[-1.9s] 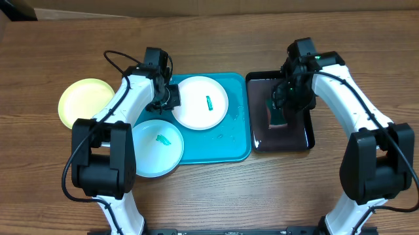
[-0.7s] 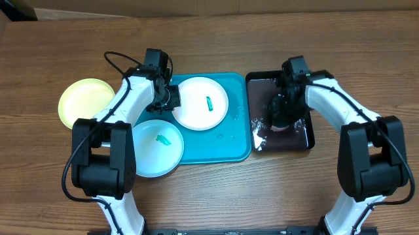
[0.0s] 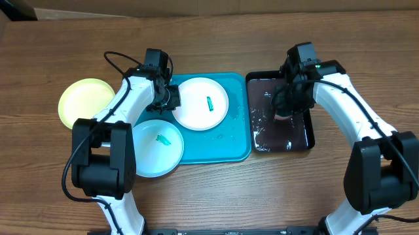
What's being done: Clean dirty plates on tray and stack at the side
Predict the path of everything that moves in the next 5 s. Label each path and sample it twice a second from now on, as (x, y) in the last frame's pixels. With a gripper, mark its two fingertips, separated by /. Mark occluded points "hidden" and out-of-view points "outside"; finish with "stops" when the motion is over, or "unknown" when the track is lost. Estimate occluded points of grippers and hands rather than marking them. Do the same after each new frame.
green sponge: (283, 108) (284, 111) (284, 110) (285, 116) (285, 112) (280, 111) (274, 94) (243, 84) (209, 103) (213, 106) (216, 109)
robot's left gripper: (169, 107)/(172, 107) (170, 109)/(171, 109) (171, 111)/(171, 111) (169, 110)/(177, 109) (175, 111)/(175, 111) stops
robot's right gripper: (283, 109)/(283, 108) (284, 111)/(284, 111) (285, 114)/(285, 114) (285, 116)/(285, 116) (286, 106)/(286, 106) (279, 96)/(279, 96) (279, 119)/(279, 119) (237, 70)/(237, 70) (217, 98)/(217, 98) (226, 103)/(226, 103) (224, 110)/(225, 110)

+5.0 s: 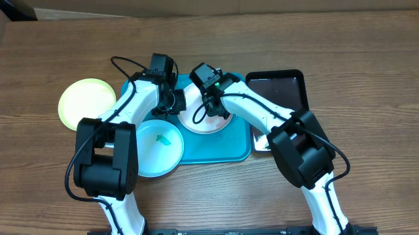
white plate: (206, 107) (205, 108) (205, 108) (206, 108) (206, 108) (206, 108) (207, 108) (206, 83) (227, 82) (256, 93) (280, 96)
green sponge: (216, 109) (208, 114) (216, 107) (256, 95) (285, 101) (283, 102) (282, 102) (282, 102) (282, 102) (282, 102) hidden
robot's left gripper: (177, 112)/(177, 111) (176, 112)/(176, 112) (176, 112)/(177, 111) (176, 111)/(177, 111) (175, 111)/(178, 111) (174, 110)/(182, 108) (179, 111)/(180, 111) (177, 82)/(177, 82) (199, 80)/(199, 80) (229, 87)/(229, 87) (266, 93)/(266, 93)
robot's right gripper: (224, 110)/(224, 110) (215, 115)/(215, 115) (198, 112)/(198, 112) (262, 96)/(262, 96) (276, 105)/(294, 104) (286, 91)/(310, 91) (315, 88)/(347, 95) stops

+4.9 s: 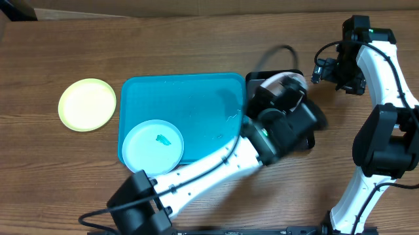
white plate: (280, 95) (280, 99) (280, 99) (273, 99) (222, 93) (142, 82) (93, 90) (84, 102) (87, 104) stops
robot's left gripper: (259, 91)/(259, 91) (269, 96)/(269, 96) (269, 94)/(269, 94) (263, 98)/(264, 98) (214, 96)/(214, 96) (125, 83)/(125, 83) (62, 121)/(62, 121) (65, 129)/(75, 110) (97, 139)/(115, 121) (118, 158)/(129, 149) (124, 166)/(131, 161)

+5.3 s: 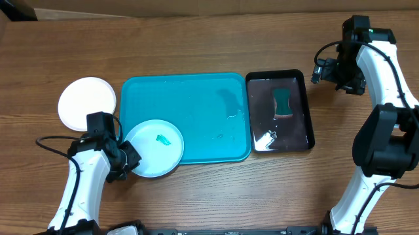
light blue plate: (153, 148) (165, 134) (180, 121) (189, 121) (195, 121) stops
robot's left gripper: (125, 168)/(131, 163) (135, 159)/(135, 159) (154, 134)/(154, 134) (169, 134)/(169, 134) stops
robot's right gripper: (316, 88)/(347, 95) (316, 88)/(347, 95) (316, 88)/(347, 95) (316, 88)/(347, 95) (316, 88)/(347, 95) (311, 79)/(341, 87) (292, 98)/(305, 102) (273, 115)/(294, 113) (269, 118)/(294, 117) (276, 111)/(283, 111) (275, 104)/(281, 104)

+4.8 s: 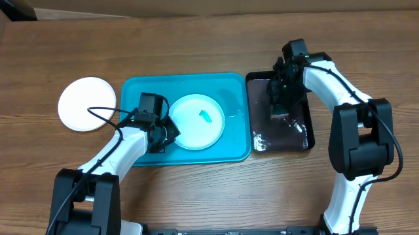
green sponge: (280, 104) (279, 103) (280, 106) (280, 107) (280, 108) (279, 110) (282, 108) (282, 108) (280, 110) (276, 119) (280, 107)
robot's right gripper: (275, 106)/(282, 105) (268, 100)/(286, 98) (270, 104)/(286, 103) (273, 108)/(287, 108) (272, 108)/(285, 106) (274, 111)/(283, 110) (282, 112)/(283, 112) (282, 105)/(282, 105) (278, 108)/(278, 108) (276, 121)/(276, 121) (279, 105)/(279, 105)

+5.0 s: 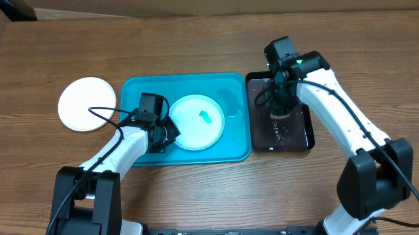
green sponge: (280, 107) (282, 117) hidden hidden hidden hidden (204, 125) (226, 118) (256, 113) (283, 118) (280, 119)
robot's right gripper: (279, 105)/(279, 105) (281, 115)/(282, 115) (234, 85)/(234, 85) (211, 109)/(211, 109) (217, 111)/(217, 111) (213, 118)/(213, 118) (203, 126)/(203, 126) (200, 126)/(200, 126) (257, 112)/(257, 112) (274, 120)/(291, 118) (280, 106)/(304, 106)

